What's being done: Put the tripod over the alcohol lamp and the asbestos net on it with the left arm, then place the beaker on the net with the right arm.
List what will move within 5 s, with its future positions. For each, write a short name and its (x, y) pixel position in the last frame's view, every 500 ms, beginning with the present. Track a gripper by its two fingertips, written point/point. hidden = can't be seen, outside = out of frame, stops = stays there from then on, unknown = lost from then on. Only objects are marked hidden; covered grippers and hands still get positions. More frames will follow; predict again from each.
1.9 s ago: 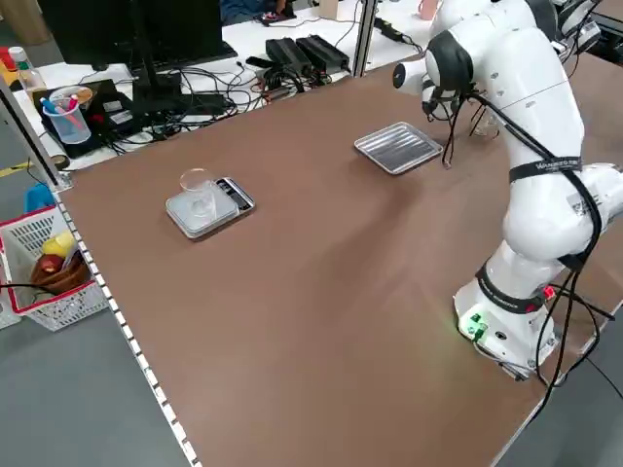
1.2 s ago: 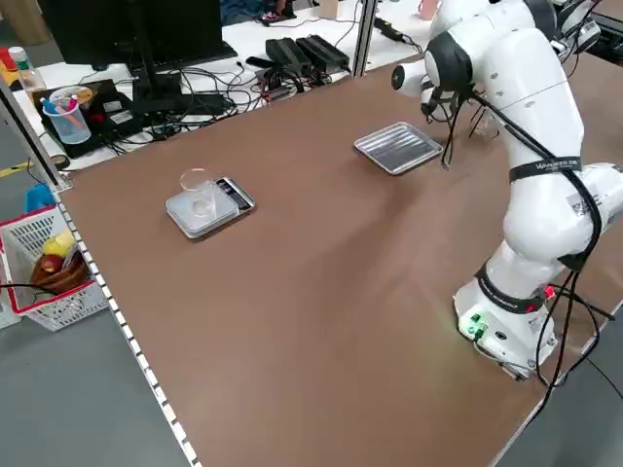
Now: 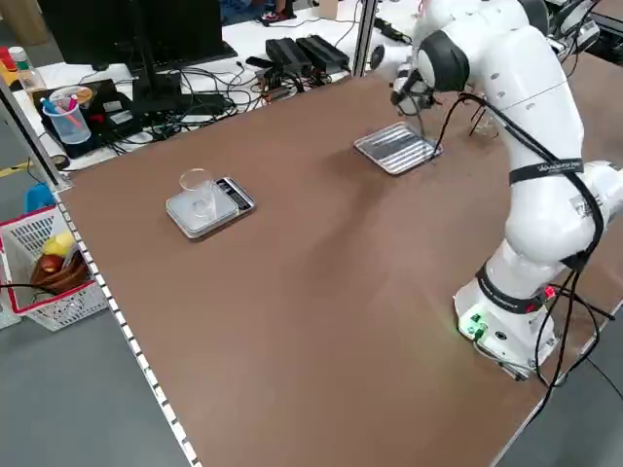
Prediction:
small glass beaker: hidden hidden hidden hidden (515, 66) (511, 72) (507, 79) (504, 85) stops
left gripper: (448, 93)/(436, 105) (415, 99)/(401, 109) (387, 101)/(370, 108) (374, 87)/(354, 87) (365, 71)/(343, 67) (372, 52)/(348, 53) (380, 32)/(354, 39) (386, 17)/(358, 28) (386, 17)/(358, 25) outside outside
right gripper: (526, 60)/(542, 70) (522, 59)/(539, 68) (518, 58)/(535, 67) (512, 59)/(528, 68) (505, 61)/(522, 71) (501, 68)/(517, 78) (497, 76)/(513, 85) (494, 82)/(509, 92) stops

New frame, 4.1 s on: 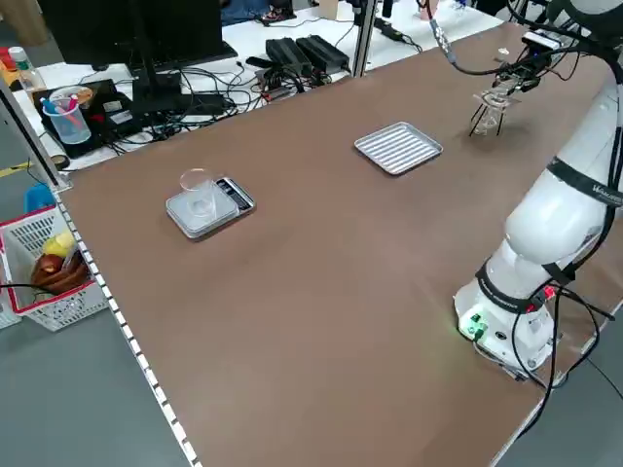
right gripper: (494, 85)/(509, 94) (492, 84)/(511, 94) (491, 82)/(513, 94) (491, 81)/(514, 93) (492, 78)/(515, 90) (494, 66)/(516, 77) (497, 42)/(517, 52) (500, 22)/(519, 32) (504, 20)/(523, 31) (507, 18)/(528, 30) (510, 17)/(531, 29)

